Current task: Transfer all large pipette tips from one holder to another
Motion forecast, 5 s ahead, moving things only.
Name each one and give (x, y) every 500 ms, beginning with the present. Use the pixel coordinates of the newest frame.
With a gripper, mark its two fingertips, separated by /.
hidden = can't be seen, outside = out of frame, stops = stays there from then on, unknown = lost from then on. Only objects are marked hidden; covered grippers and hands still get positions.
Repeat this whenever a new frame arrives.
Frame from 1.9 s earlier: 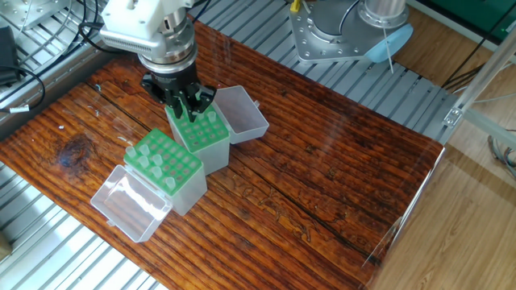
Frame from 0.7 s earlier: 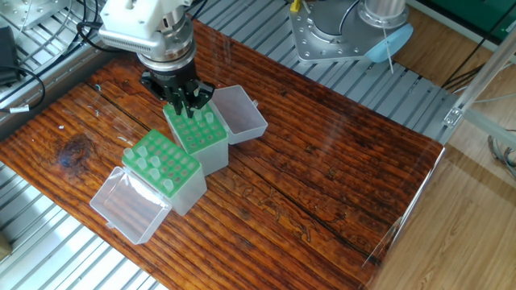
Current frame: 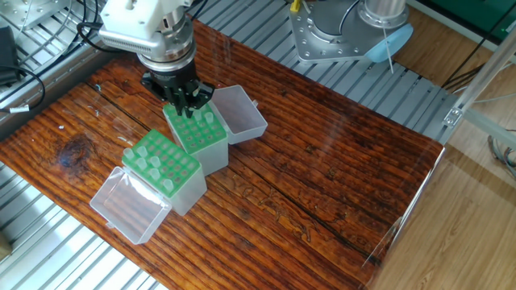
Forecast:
clear pipette tip: (189, 130) (189, 129) (189, 126) (188, 123) (184, 115) (179, 107) (175, 99) (170, 94) (167, 101) (162, 119) (155, 135)
gripper: (191, 113)/(183, 111) (190, 111)/(184, 109) (190, 109)/(184, 107) (190, 104)/(183, 102) (184, 98)/(178, 96) (177, 88)/(170, 86) (171, 74)/(163, 73) (166, 66)/(159, 65) (163, 72)/(155, 70) (159, 89)/(150, 88) (151, 106)/(143, 105)

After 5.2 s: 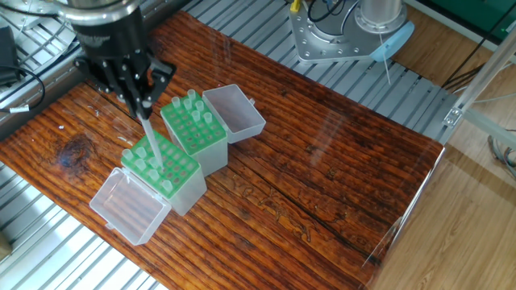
clear pipette tip: (153, 142) (152, 148) (156, 149) (158, 149) (159, 150) (159, 151) (160, 152) (162, 154) (164, 155) (173, 185) (173, 185)
gripper: (150, 110)/(141, 108) (148, 119)/(140, 117) (153, 120)/(145, 119) (155, 120)/(147, 119) (156, 122)/(148, 120) (157, 123)/(149, 122) (158, 125)/(149, 123) (160, 125)/(148, 123) (164, 125)/(146, 122) (165, 126)/(145, 123) (167, 114)/(149, 110)

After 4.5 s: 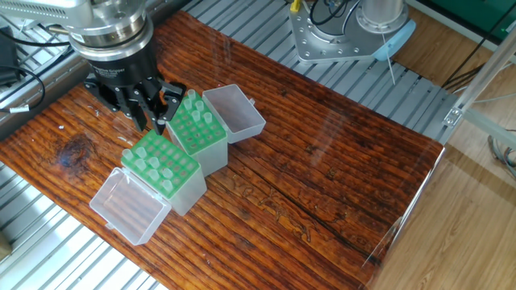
gripper: (165, 126)/(145, 123) (168, 111)/(150, 108) (170, 100)/(153, 97) (169, 91)/(152, 88) (176, 85)/(158, 81) (172, 83)/(155, 79) (170, 84)/(152, 80) (171, 99)/(155, 94) (190, 108)/(174, 103) (201, 107)/(188, 102) (202, 111)/(190, 106)

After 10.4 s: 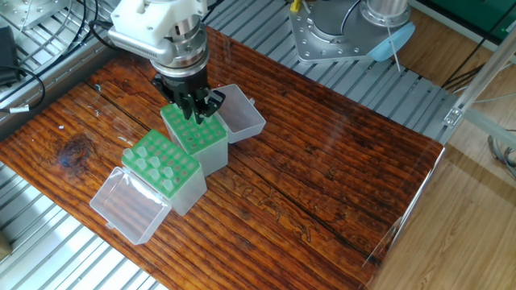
clear pipette tip: (199, 130) (199, 130) (199, 130) (199, 130) (198, 129) (196, 127) (194, 122) (191, 117) (190, 111) (188, 104) (186, 94)
gripper: (202, 119)/(190, 114) (204, 119)/(192, 114) (202, 117)/(193, 114) (200, 117)/(194, 114) (199, 115)/(193, 112) (197, 110)/(191, 108) (194, 105)/(189, 102) (191, 99)/(185, 97) (190, 92)/(184, 90) (189, 83)/(183, 80) (186, 72)/(180, 69)

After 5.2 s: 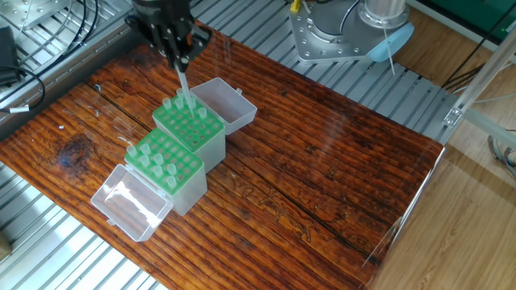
clear pipette tip: (185, 90) (177, 84) (168, 77) (152, 83) (138, 93) (132, 102) (132, 109) (134, 116) (137, 116) stops
gripper: (185, 66)/(179, 64) (180, 48)/(173, 46) (168, 44)/(160, 42) (149, 48)/(141, 46) (136, 60)/(128, 59) (130, 74)/(122, 73) (131, 84)/(123, 82) (133, 89)/(125, 88) (134, 89)/(127, 88) stops

